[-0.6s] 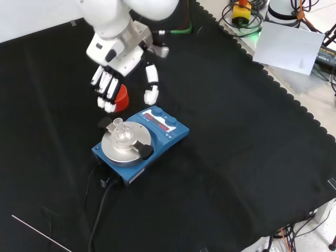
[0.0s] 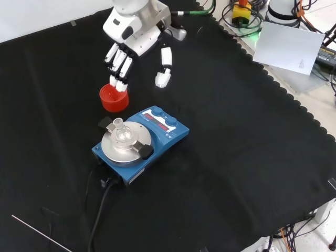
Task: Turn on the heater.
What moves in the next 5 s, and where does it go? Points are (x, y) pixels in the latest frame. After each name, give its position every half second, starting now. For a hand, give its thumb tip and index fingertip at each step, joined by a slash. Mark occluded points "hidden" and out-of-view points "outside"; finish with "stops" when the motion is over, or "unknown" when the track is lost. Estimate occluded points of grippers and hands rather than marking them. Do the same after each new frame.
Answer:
white robot hand: (160, 85)/(121, 89) (167, 75)/(133, 83) (174, 66)/(146, 77) (180, 60)/(156, 75) (182, 64)/(159, 85) (185, 67)/(164, 91) (188, 71)/(169, 97) (190, 77)/(172, 104) (190, 83)/(174, 111) (191, 86)/(176, 114) (191, 87)/(175, 116)

